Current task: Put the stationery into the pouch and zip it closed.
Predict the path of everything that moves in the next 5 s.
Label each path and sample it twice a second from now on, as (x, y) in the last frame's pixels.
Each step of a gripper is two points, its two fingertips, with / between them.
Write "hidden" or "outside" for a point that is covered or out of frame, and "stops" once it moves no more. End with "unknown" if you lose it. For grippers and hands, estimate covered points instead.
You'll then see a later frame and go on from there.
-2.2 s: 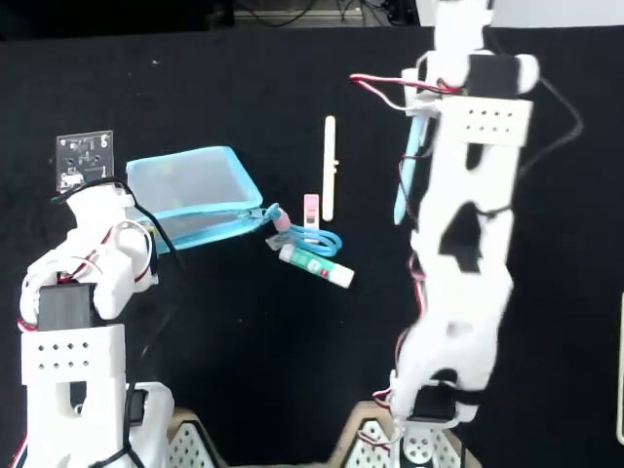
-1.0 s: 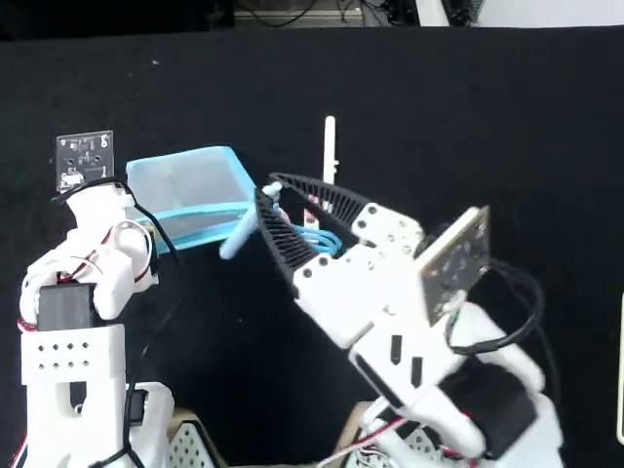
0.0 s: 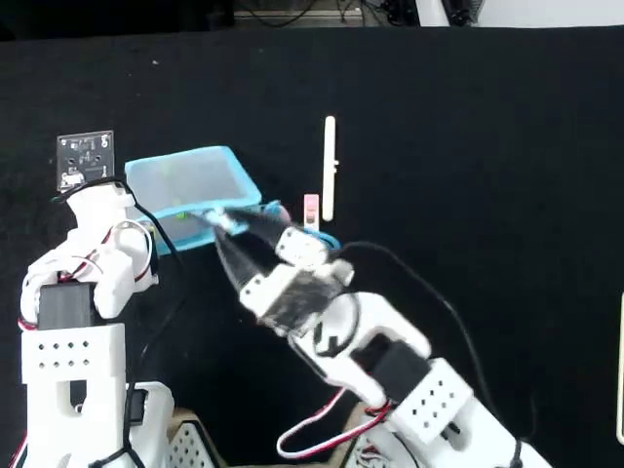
light blue pen: (203, 212) (185, 206) (183, 197) stops
white pen: (330, 169) (330, 169) (330, 169) (330, 169) (342, 182) (362, 204) (382, 226) (387, 230) (383, 221) (378, 213) (389, 178)
right gripper: (214, 225)/(224, 210) (204, 272)/(214, 234) (283, 214)/(308, 193) (328, 181)/(361, 172) (335, 192)/(364, 186) (354, 209)/(377, 204) (373, 227)/(390, 221) (377, 226)/(391, 220) (370, 213)/(385, 207) (364, 200)/(379, 194) (375, 158)/(392, 154)

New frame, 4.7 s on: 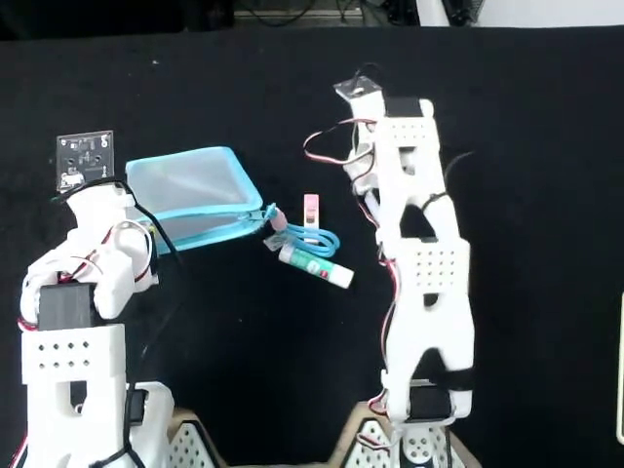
white pen: (376, 210) (395, 182) (376, 210) (335, 226) (276, 215) (224, 205) (200, 197) (182, 191) stops
green and white glue stick: (316, 265) (316, 265) (316, 265) (316, 265) (316, 265) (316, 265) hidden hidden hidden (316, 265) (338, 271)
right gripper: (362, 195)/(376, 189) (384, 149)/(401, 147) (363, 161)/(383, 154) (324, 177)/(346, 166) (275, 187)/(293, 173) (232, 195)/(248, 180) (228, 215)/(251, 192) (241, 243)/(273, 208) (288, 258)/(317, 231) (324, 276)/(347, 253) (341, 285)/(360, 264)

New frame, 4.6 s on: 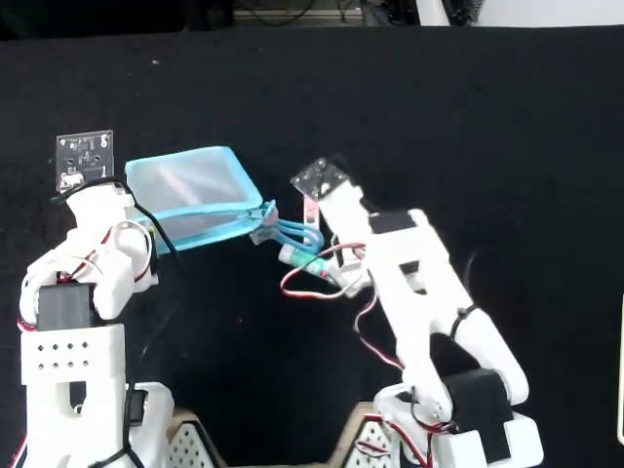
green and white glue stick: (316, 265) (344, 272) (372, 279) (393, 285) (403, 266) (370, 247) (272, 225) (224, 220) (199, 209) (219, 231) (227, 245)
pink rectangular eraser: (311, 218) (317, 215) (323, 211) stops
right gripper: (323, 283)/(341, 258) (346, 286)/(365, 266) (369, 289)/(388, 273) (378, 280)/(398, 266) (388, 254)/(410, 245) (351, 232)/(374, 221) (244, 214)/(267, 192) (202, 212)/(222, 190) (175, 198)/(194, 179) (197, 221)/(215, 203) (218, 248)/(235, 230)

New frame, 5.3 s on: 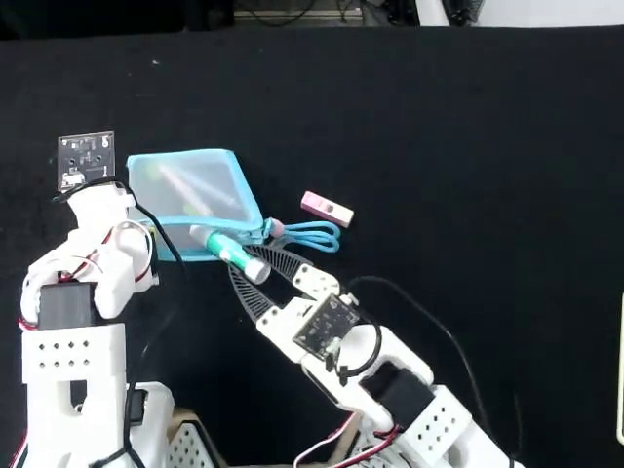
green and white glue stick: (229, 252) (247, 331) (267, 359) (279, 379) (281, 383) (296, 365) (378, 308) (392, 308) hidden (396, 294) (344, 264)
right gripper: (229, 263)/(246, 246) (216, 241)/(225, 230) (247, 301)/(246, 281) (287, 377)/(275, 343) (288, 394)/(277, 365) (301, 376)/(297, 353) (370, 316)/(383, 296) (367, 303)/(383, 287) (362, 302)/(380, 286) (367, 289)/(386, 273) (322, 243)/(347, 226)

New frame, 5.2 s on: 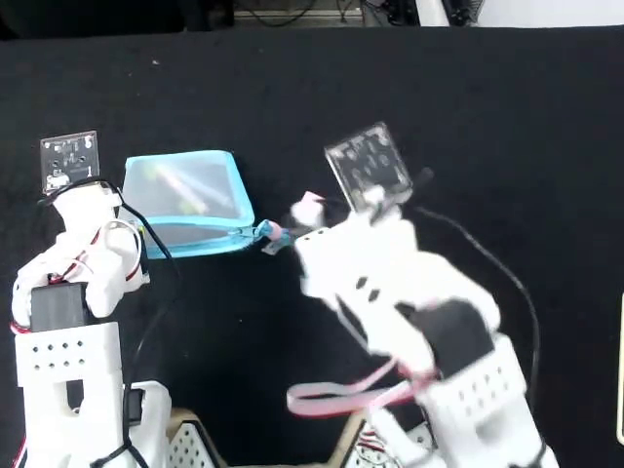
green and white glue stick: (310, 244) (212, 231) (210, 206) (202, 190) (206, 201) (215, 199) (224, 196) (229, 212) (215, 234) hidden hidden
left gripper: (122, 222)/(130, 222) (121, 222)/(129, 222) (119, 220)/(127, 220) (117, 211)/(125, 211) (119, 207)/(127, 207) (127, 208)/(134, 208) stops
right gripper: (289, 217)/(317, 200) (191, 218)/(210, 195) (190, 196)/(212, 174) (183, 180)/(205, 158) (185, 195)/(206, 173) (195, 190)/(217, 169) (205, 184)/(227, 165) (221, 209)/(241, 192) (207, 246)/(231, 223) (187, 255)/(222, 221) (286, 197)/(319, 179)

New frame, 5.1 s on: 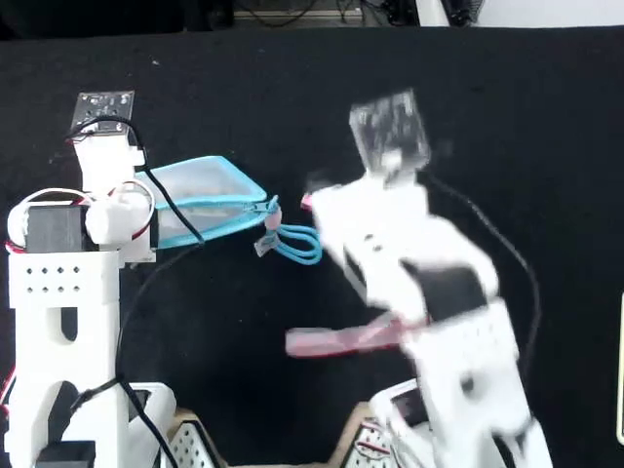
pink rectangular eraser: (327, 209) (327, 209) (343, 214) (359, 220) (368, 225) (371, 229) (377, 228) (373, 210) (293, 178) (200, 192) (199, 199)
right gripper: (312, 182)/(344, 169) (330, 224)/(350, 203) (343, 226)/(361, 208) (356, 228)/(371, 214) (361, 228)/(376, 216) (361, 226)/(377, 215) (365, 219)/(381, 209) (359, 197)/(379, 190) (273, 167)/(298, 154) (184, 187)/(203, 171) (183, 196)/(202, 180)

